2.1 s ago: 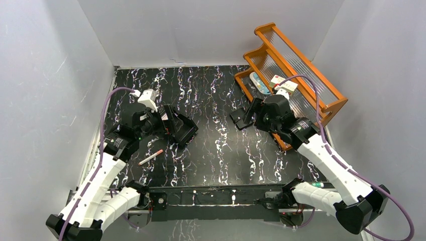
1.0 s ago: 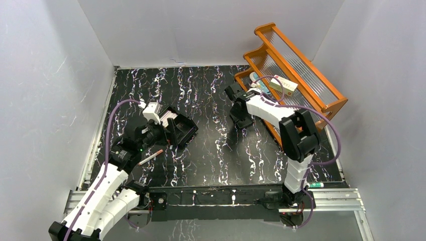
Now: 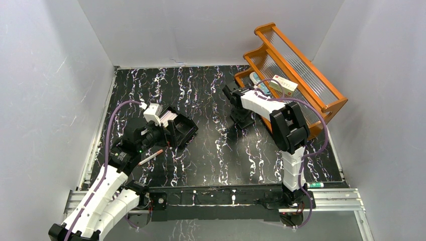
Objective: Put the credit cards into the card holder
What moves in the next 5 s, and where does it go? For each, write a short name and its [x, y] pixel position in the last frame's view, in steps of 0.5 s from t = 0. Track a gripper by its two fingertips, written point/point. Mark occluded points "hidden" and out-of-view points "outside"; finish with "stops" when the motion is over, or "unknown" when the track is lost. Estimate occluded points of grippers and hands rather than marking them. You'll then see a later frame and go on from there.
black card holder with blue sleeves: [242, 119] [242, 119] [239, 137] [234, 149] [231, 148] [231, 146] [231, 144] [229, 145] stops
robot's left gripper: [168, 131]/[184, 134] [168, 131]/[184, 134] [171, 133]/[185, 135] [197, 137]/[202, 136] [213, 148]/[223, 146] [224, 143]/[225, 143] [225, 143]/[225, 143] [222, 144]/[223, 144] [224, 144]/[224, 144] [223, 141]/[224, 141] [222, 139]/[222, 139]
robot's right gripper: [239, 117]/[243, 121] [240, 119]/[243, 121] [239, 140]/[242, 140] [235, 153]/[237, 152] [233, 149]/[235, 148] [232, 147]/[234, 147] [236, 153]/[238, 152] [232, 148]/[239, 145] [227, 148]/[231, 140] [223, 156]/[227, 143] [226, 146]/[226, 146]

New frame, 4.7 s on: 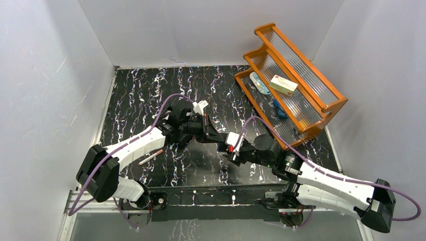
black card holder with blue sleeves: [227, 142] [226, 149] [225, 155] [224, 160] [229, 161] [242, 164] [238, 164] [234, 164] stops
robot's left gripper: [223, 141]/[223, 141] [222, 139]/[222, 139] [218, 146]/[225, 142] [212, 145]/[221, 142] [212, 152]/[222, 150] [213, 153]/[222, 153] [215, 157]/[224, 157] [208, 161]/[218, 161] [212, 161]/[223, 161] [220, 162]/[229, 163] [225, 161]/[234, 163]
robot's right gripper: [223, 155]/[227, 143] [227, 146]/[227, 146] [229, 147]/[229, 147] [229, 154]/[229, 154] [228, 155]/[228, 155] [240, 158]/[240, 158] [233, 157]/[233, 157] stops

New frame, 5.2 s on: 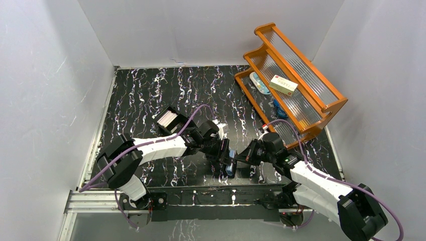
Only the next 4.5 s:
robot's left gripper: [225, 162]/[230, 164] [226, 163]/[226, 163] [223, 162]/[223, 162] [220, 164]/[221, 164] [222, 165]/[223, 165] [223, 166]/[223, 166] [221, 166]/[221, 166] [212, 167]/[217, 167] [201, 161]/[209, 161] [175, 127]/[189, 131]
robot's right gripper: [236, 158]/[236, 158] [239, 156]/[240, 157] [236, 148]/[240, 150] [232, 165]/[236, 167] [230, 163]/[234, 164] [231, 164]/[236, 165] [227, 153]/[232, 155] [227, 160]/[231, 161] stops

